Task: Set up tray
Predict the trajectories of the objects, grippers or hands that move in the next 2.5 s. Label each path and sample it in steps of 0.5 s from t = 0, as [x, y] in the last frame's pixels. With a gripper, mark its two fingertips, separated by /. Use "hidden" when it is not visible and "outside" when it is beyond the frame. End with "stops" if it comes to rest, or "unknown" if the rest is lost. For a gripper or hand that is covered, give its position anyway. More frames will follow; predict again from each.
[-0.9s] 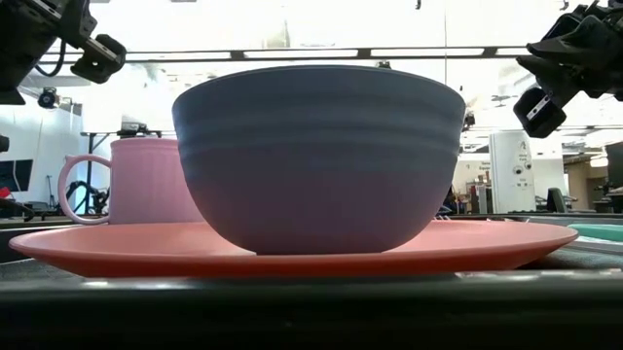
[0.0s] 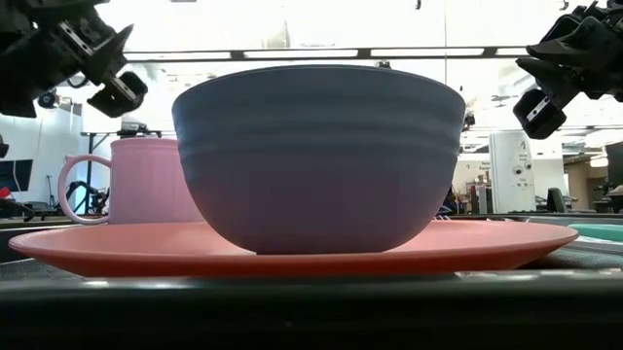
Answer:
robot's left gripper: [142, 33]/[126, 11] [157, 87]/[146, 65] [157, 137]/[150, 116] [149, 176]/[145, 156] [148, 182]/[144, 162] [147, 183]/[144, 163]

